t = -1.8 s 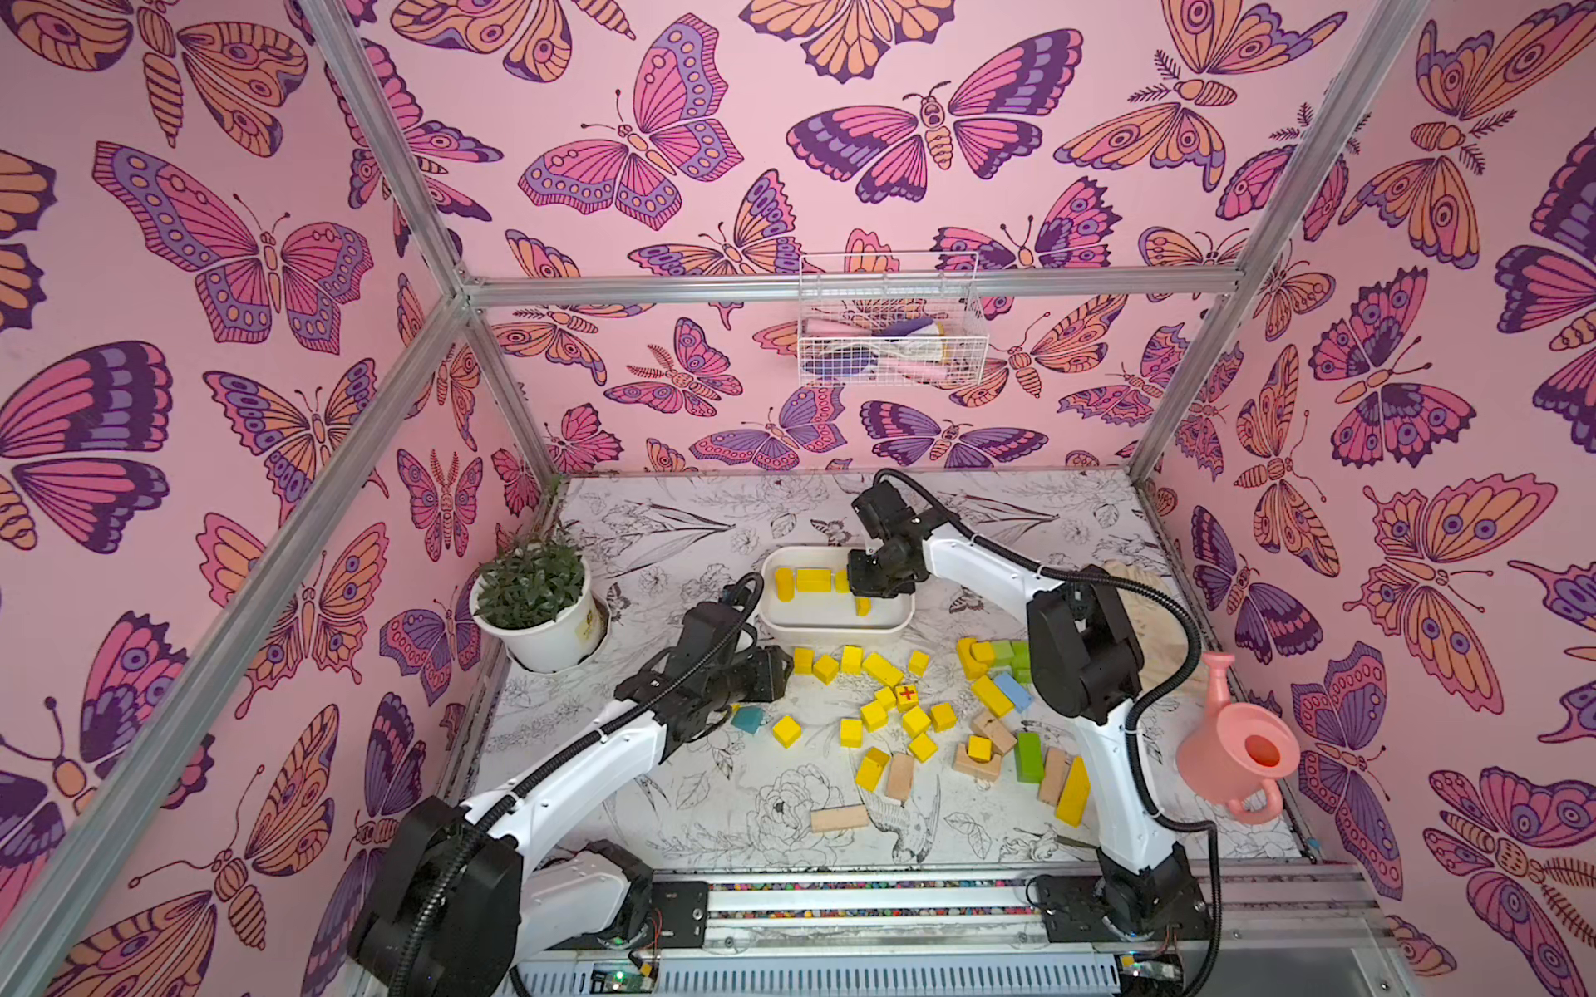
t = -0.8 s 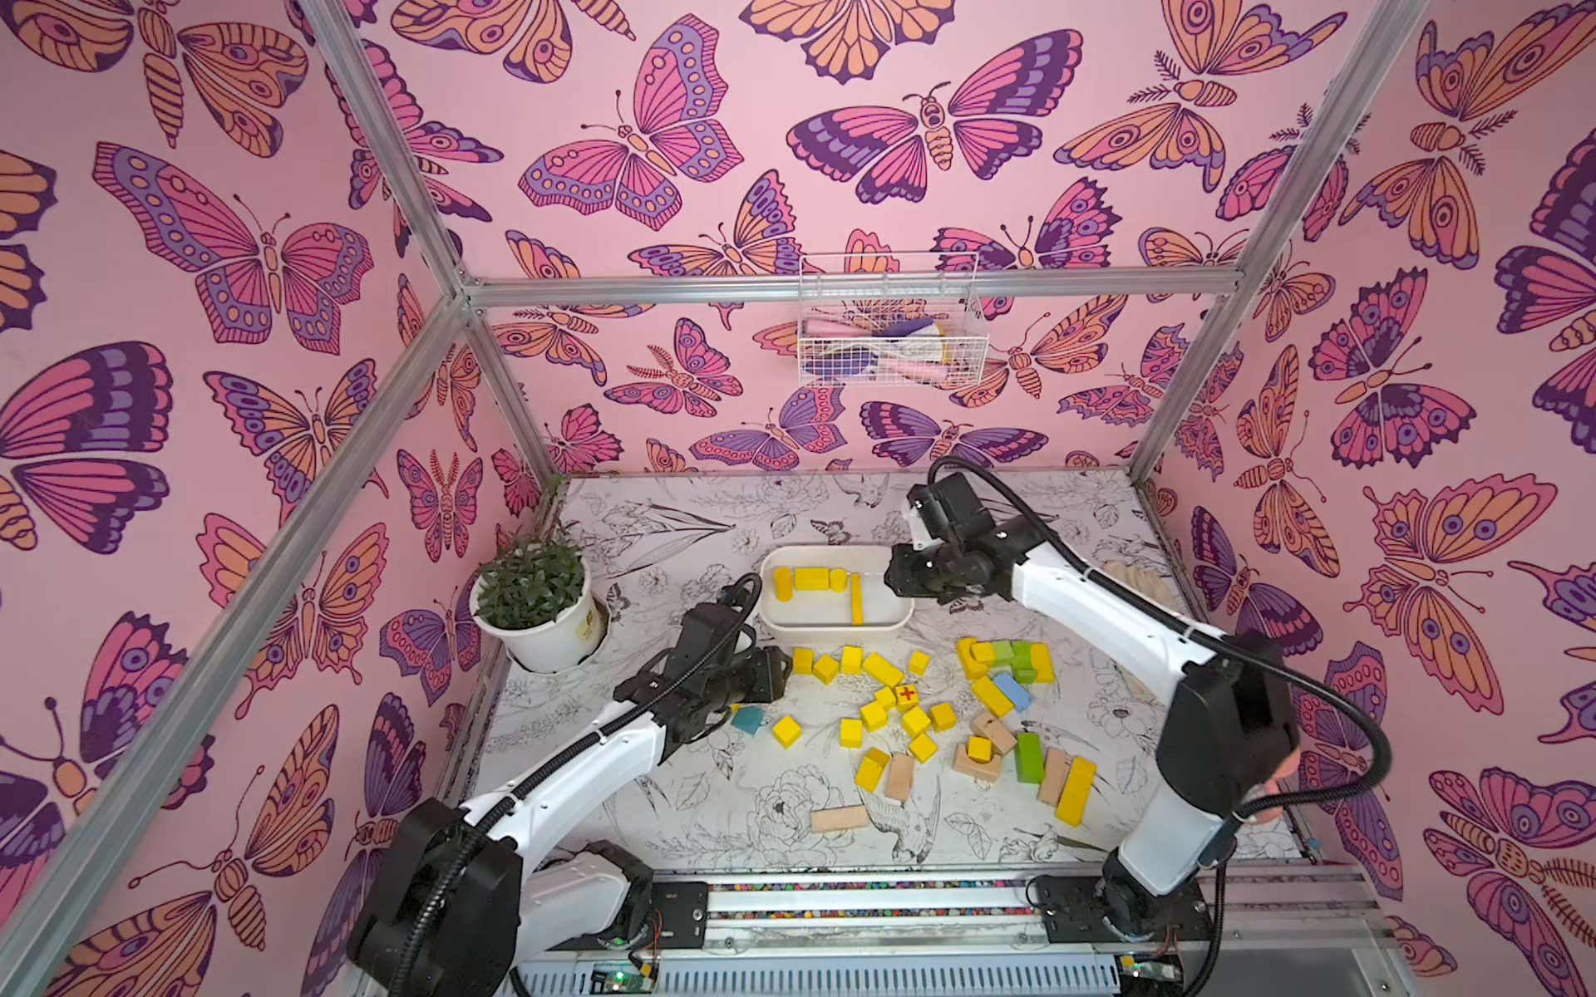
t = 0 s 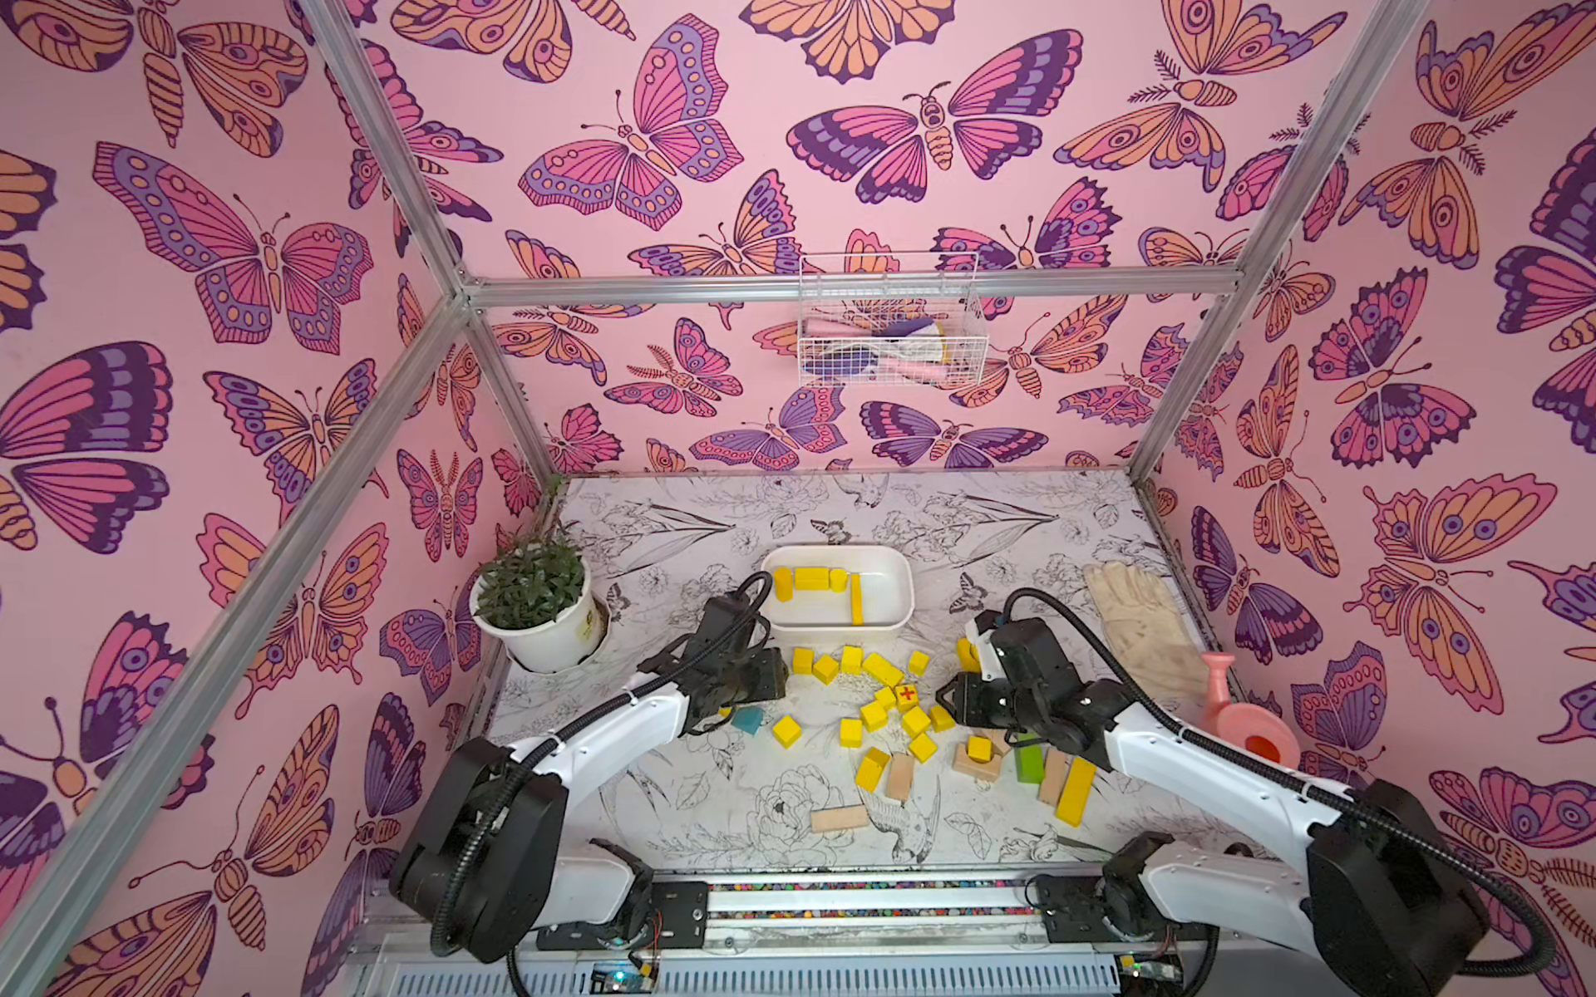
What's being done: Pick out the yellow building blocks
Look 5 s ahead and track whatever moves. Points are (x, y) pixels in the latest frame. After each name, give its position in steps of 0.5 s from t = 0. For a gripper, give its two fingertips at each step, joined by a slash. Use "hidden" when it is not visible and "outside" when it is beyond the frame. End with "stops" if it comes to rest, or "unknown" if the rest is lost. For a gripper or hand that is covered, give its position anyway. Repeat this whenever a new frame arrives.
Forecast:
robot's left gripper: (755, 676)/(787, 671) (762, 670)/(795, 665) (765, 674)/(798, 669) (768, 679)/(792, 675) (770, 676)/(787, 674) (775, 671)/(792, 669) (820, 590)/(838, 590) (876, 573)/(892, 573) (883, 572)/(899, 573) (870, 571)/(887, 573) (862, 569)/(884, 572)

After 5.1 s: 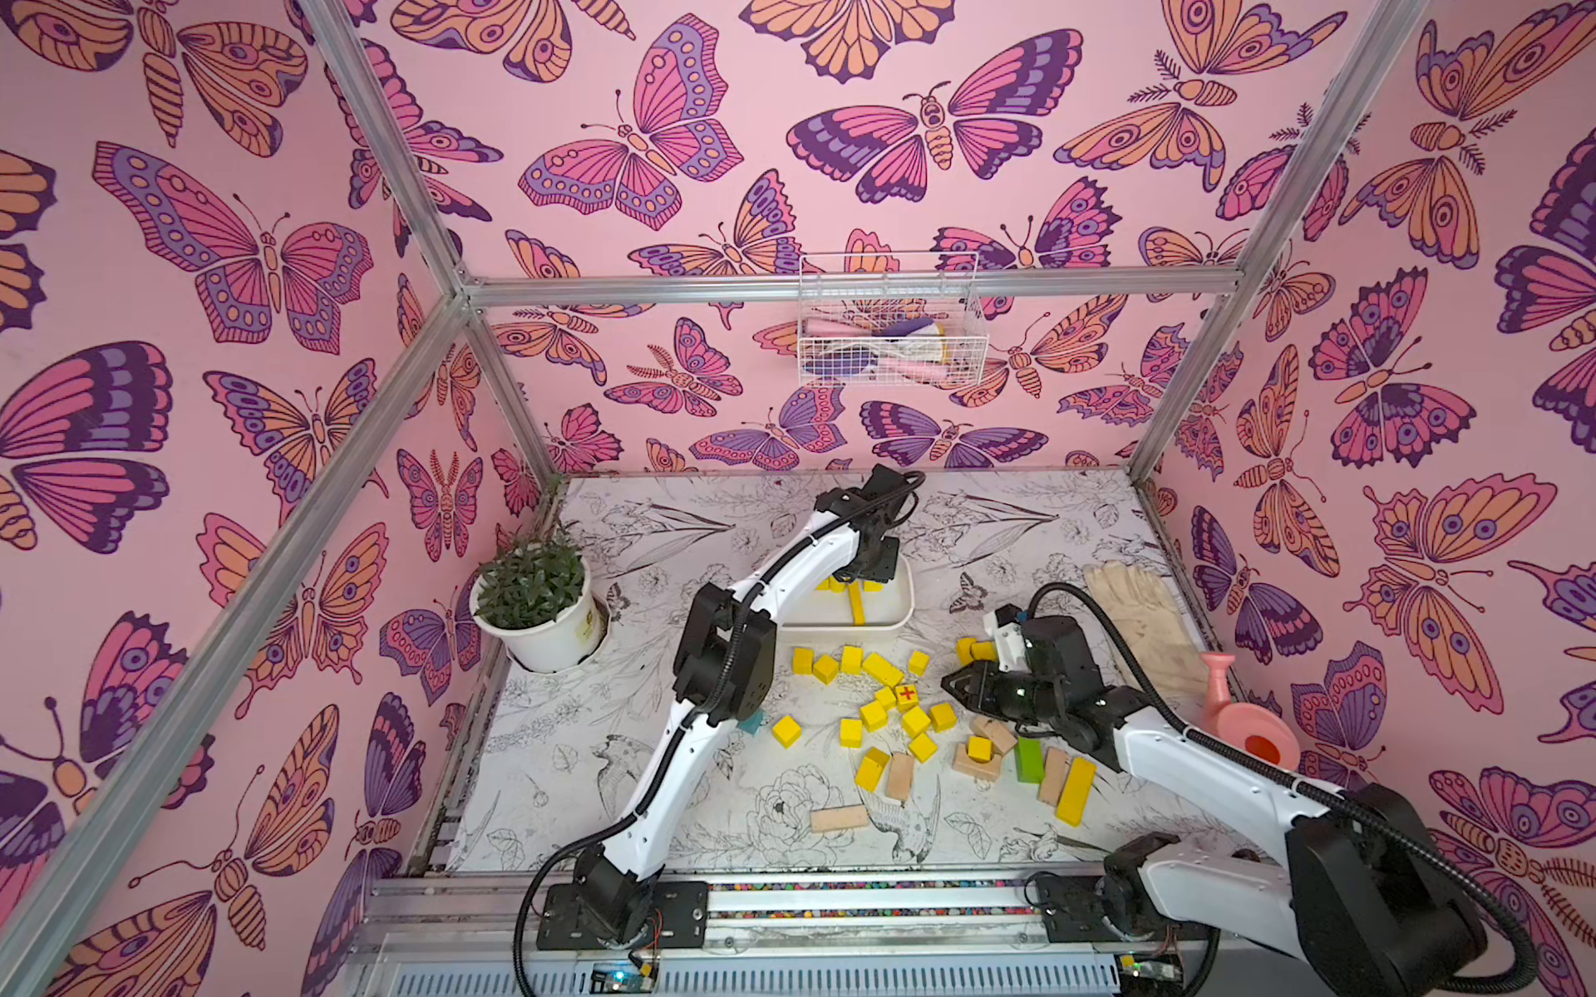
robot's left gripper: (862, 569)/(884, 572) (850, 575)/(873, 580) (764, 658)/(795, 664) (759, 664)/(790, 668) (753, 660)/(784, 661) stops
robot's right gripper: (942, 683)/(954, 686) (944, 683)/(955, 687) (953, 681)/(964, 685) (1007, 727)/(1021, 734) (1063, 758)/(1079, 769) (1067, 768)/(1087, 781) (1059, 764)/(1089, 784) (1071, 775)/(1098, 794) (1060, 771)/(1085, 790) stops

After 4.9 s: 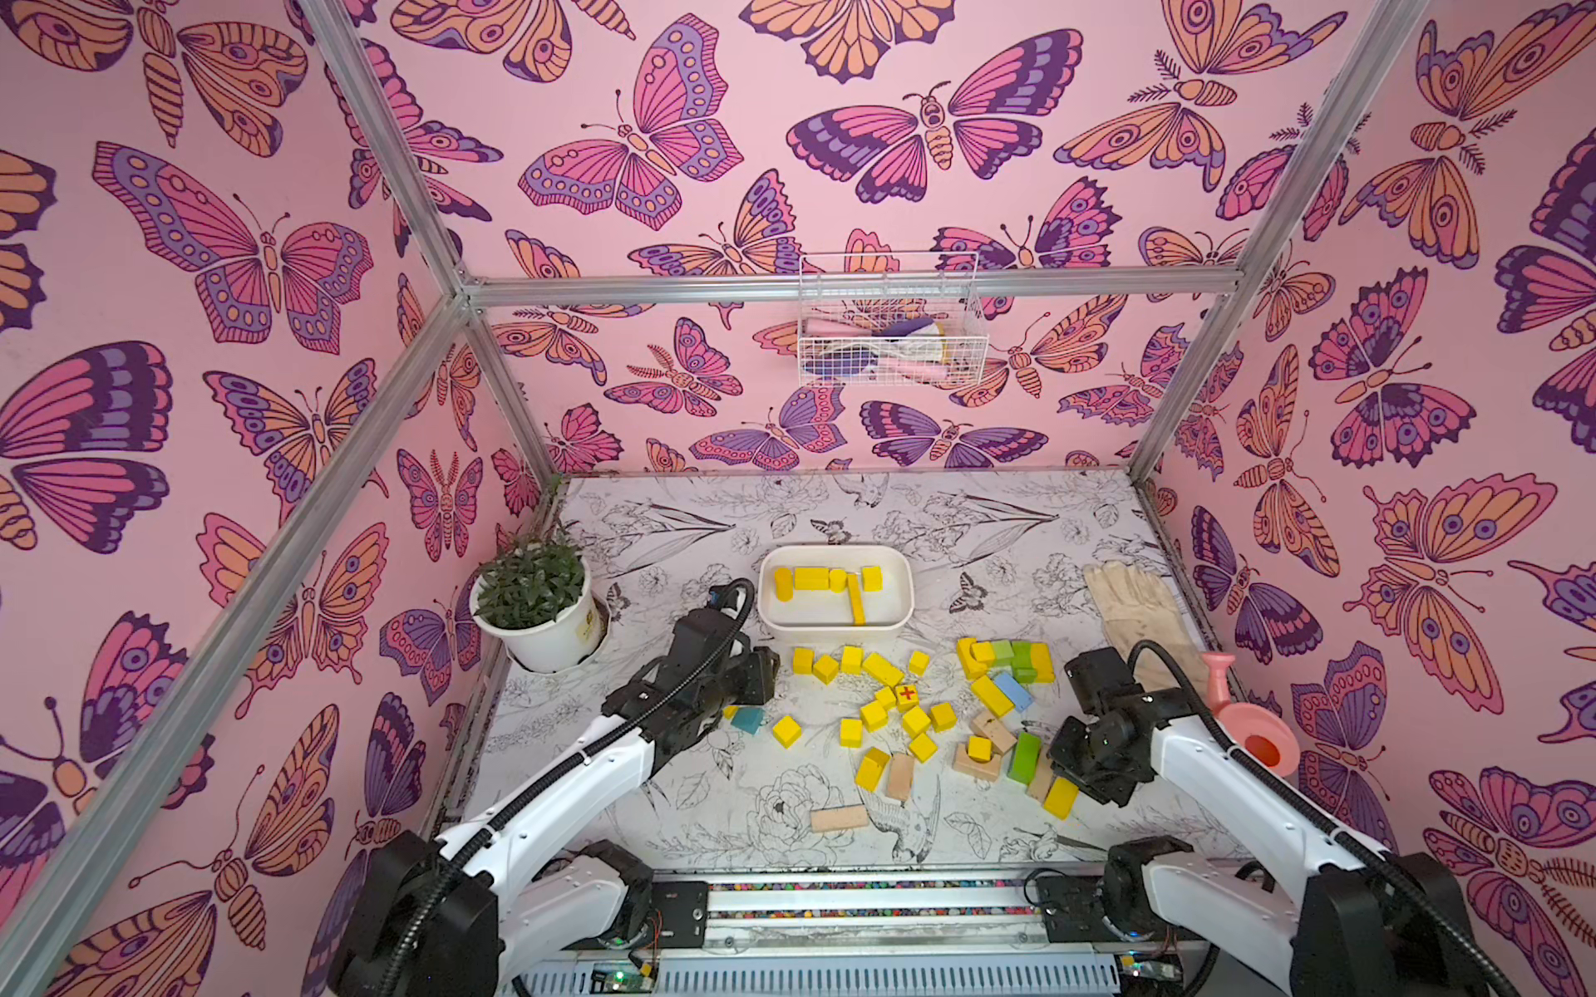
long yellow rectangular block: (1067, 785) (1067, 760) (1037, 733) (963, 639) (905, 578) (893, 568) (893, 577) (893, 581) (880, 601) stops
robot's right gripper: (1058, 772)/(1076, 785) (1059, 742)/(1077, 755) (1028, 715)/(1044, 726) (952, 624)/(968, 632) (889, 562)/(905, 565) (878, 555)/(894, 556) (880, 568)/(896, 569) (881, 572)/(898, 573) (880, 572)/(901, 573) (929, 611)/(952, 612) (986, 751)/(1008, 757)

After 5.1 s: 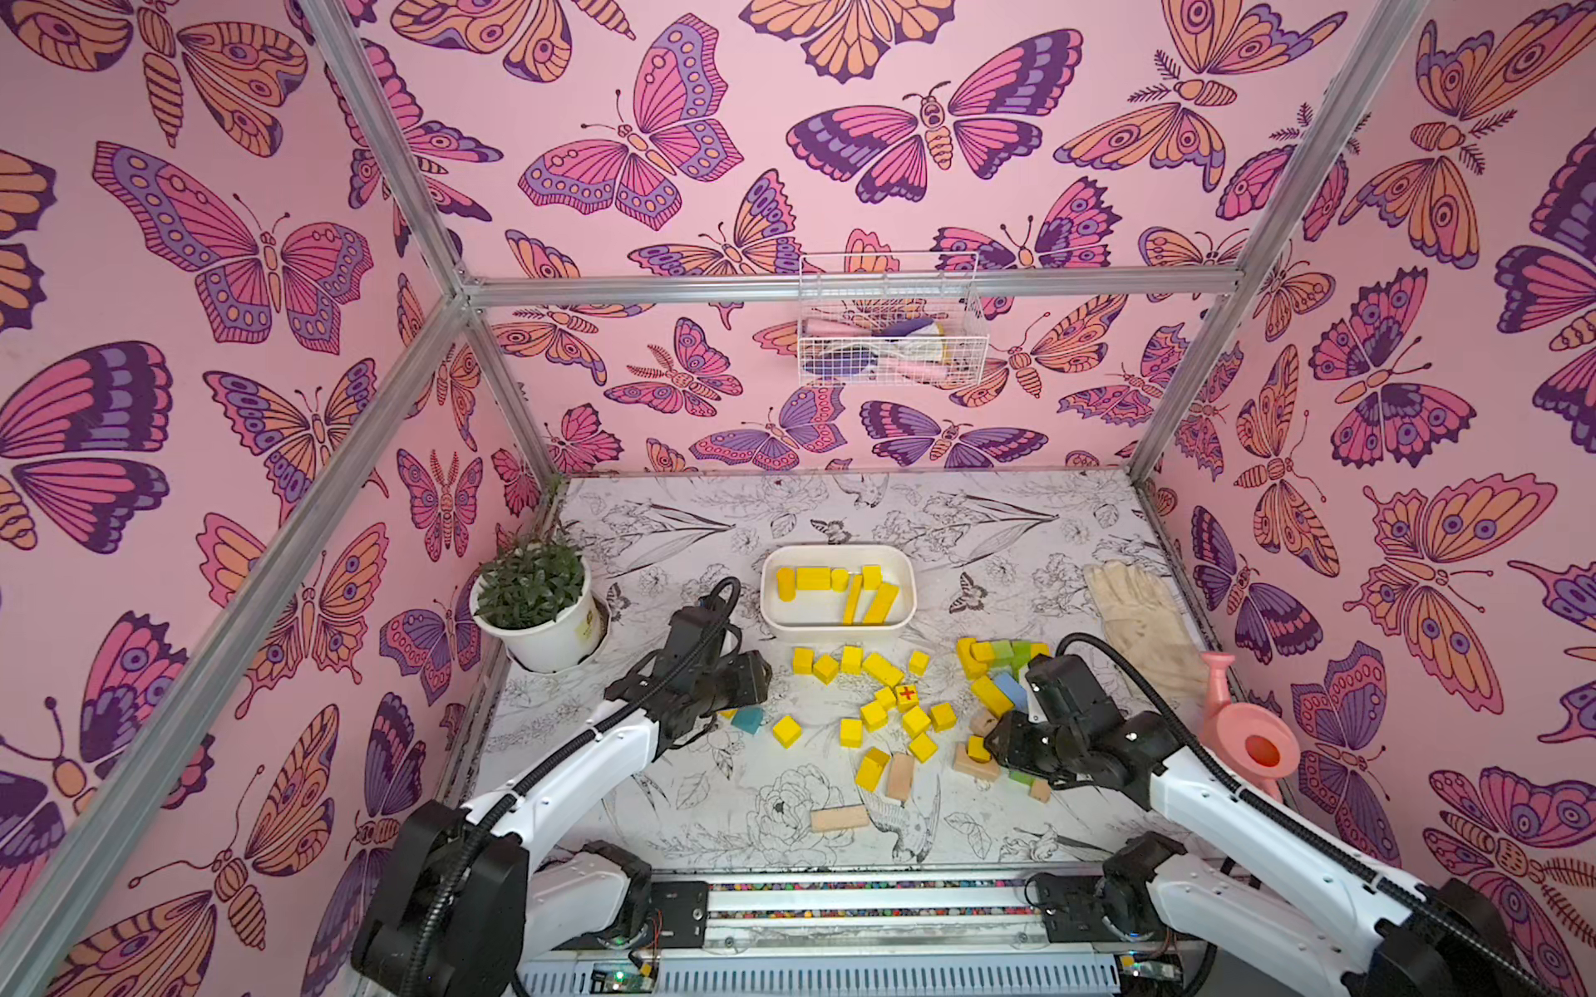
small yellow cube: (786, 730) (786, 730) (786, 730) (789, 730) (793, 729) (800, 715) (825, 663) hidden hidden (893, 586) (895, 588)
robot's left gripper: (741, 677)/(771, 672) (775, 690)/(809, 691) (768, 716)/(806, 715) (776, 733)/(809, 732) (783, 730)/(808, 729) (784, 723)/(808, 723) (824, 637)/(848, 639) (859, 604)/(883, 606) (881, 587)/(907, 589) (873, 590)/(905, 592) (809, 645)/(844, 649)

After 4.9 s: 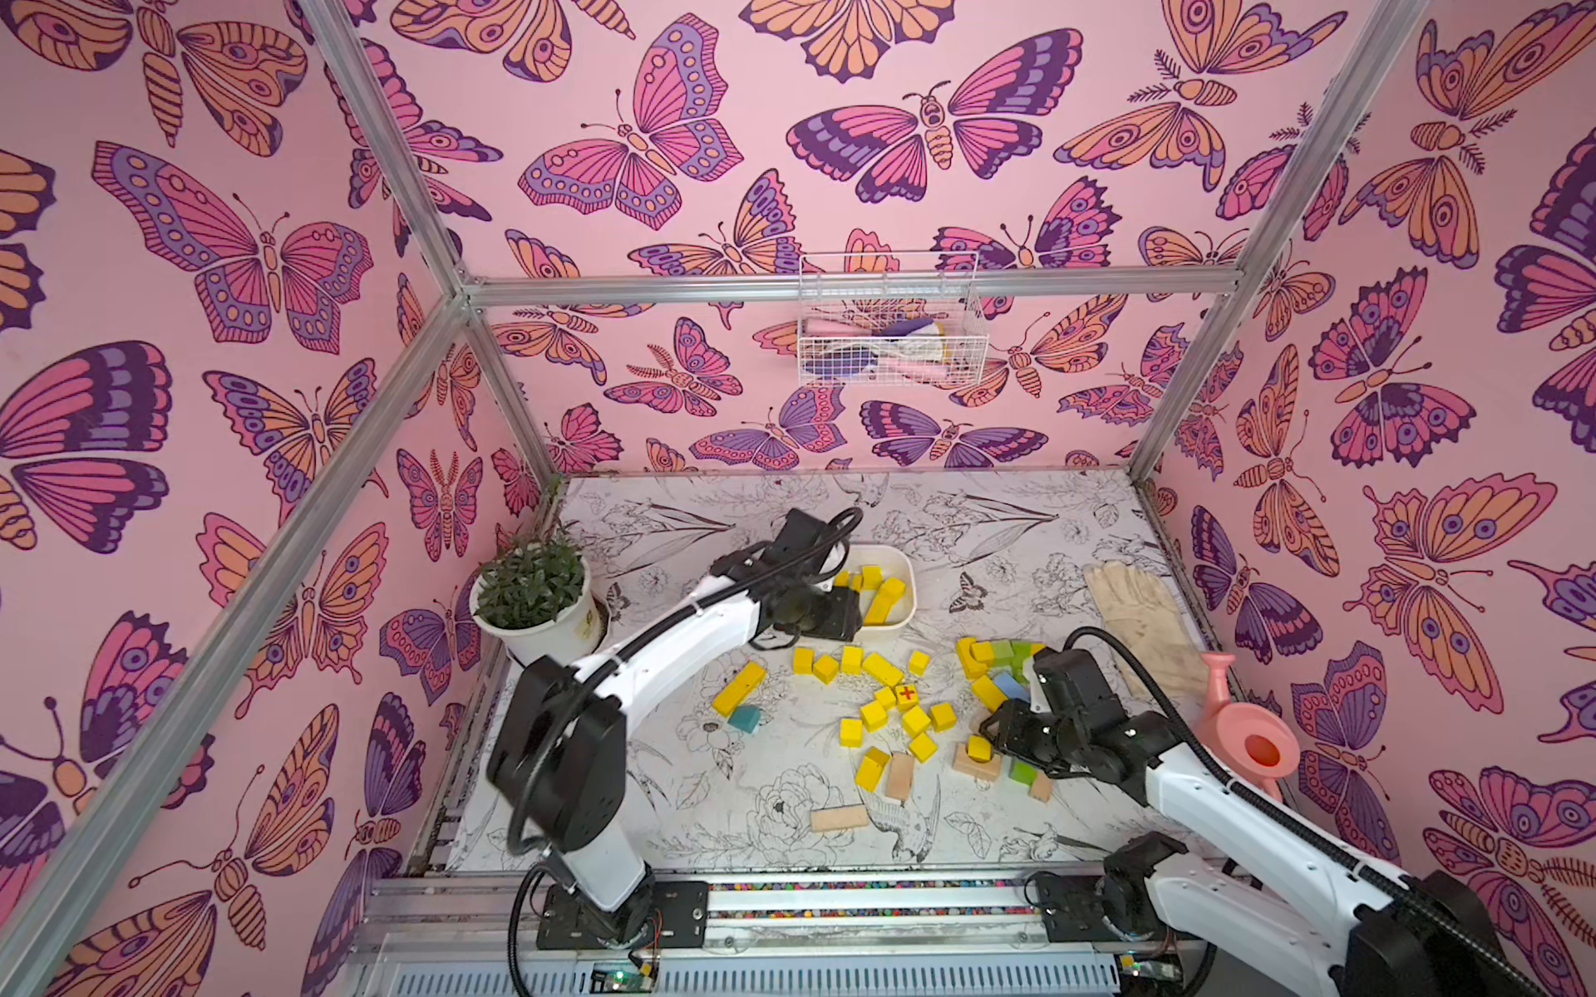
robot's left gripper: (827, 622)/(862, 625) (777, 689)/(812, 693) (782, 677)/(816, 680) stops

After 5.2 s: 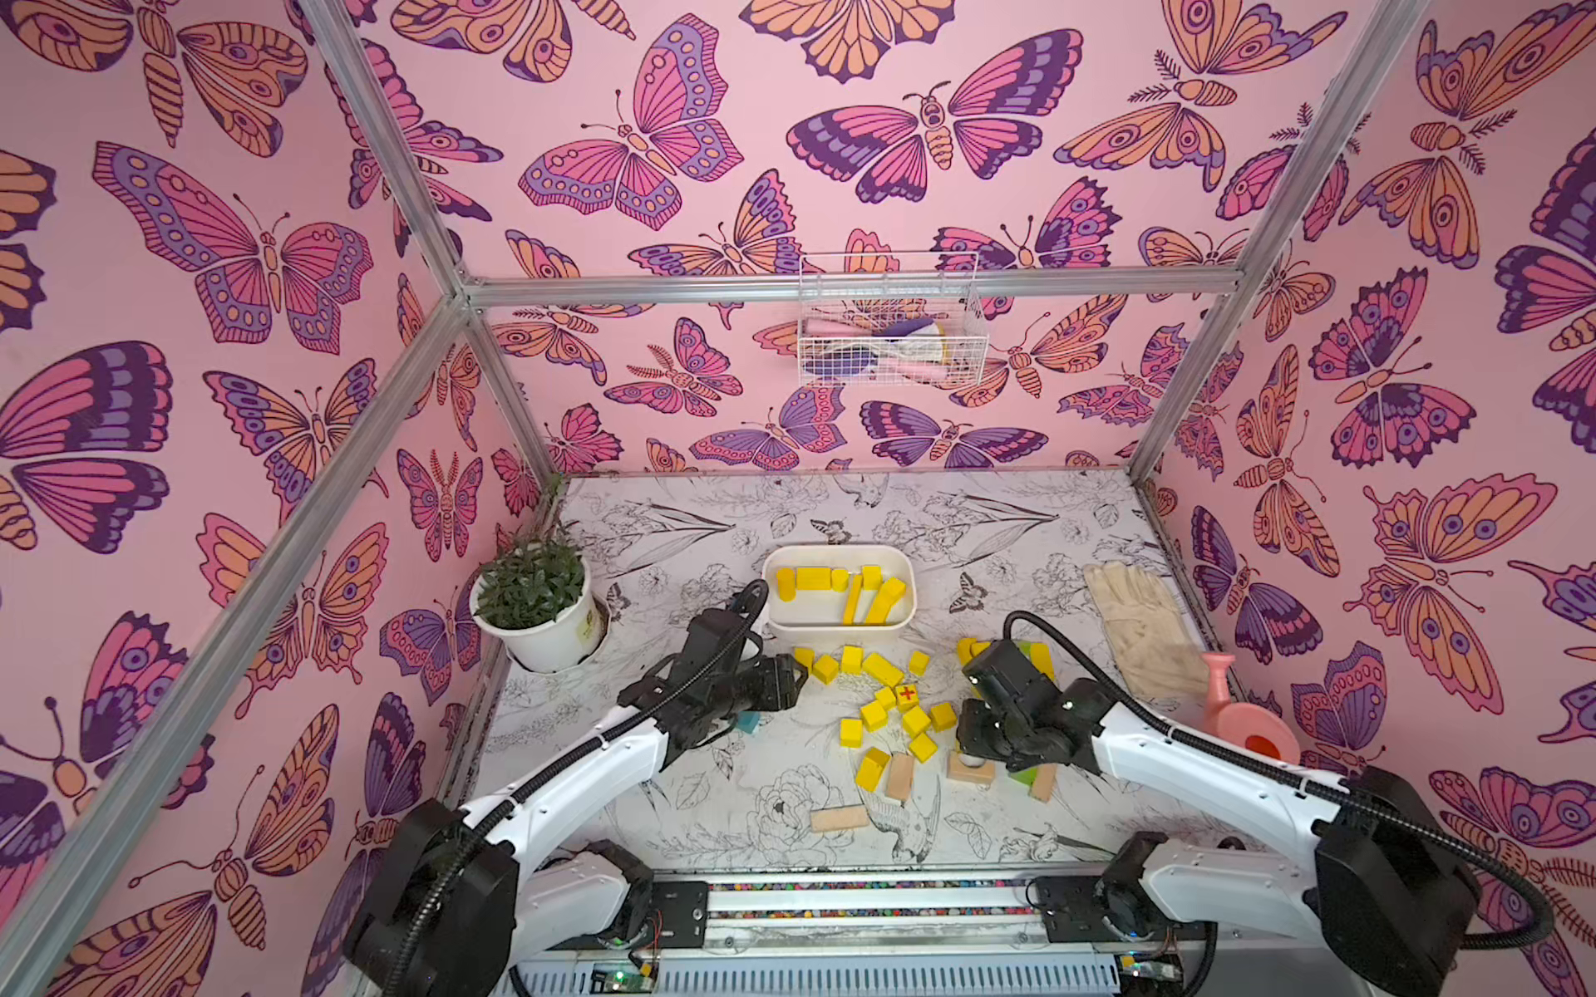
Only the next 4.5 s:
small yellow cube: (973, 753) hidden hidden hidden hidden hidden hidden (888, 571) stops
robot's right gripper: (958, 735)/(977, 738) (904, 639)/(922, 640) (869, 604)/(887, 605) (874, 602)/(891, 604) (885, 593)/(902, 595) (879, 583)/(896, 584) (878, 579)/(903, 579) (918, 571)/(946, 572) (992, 679)/(1021, 682) (1020, 684)/(1046, 694)

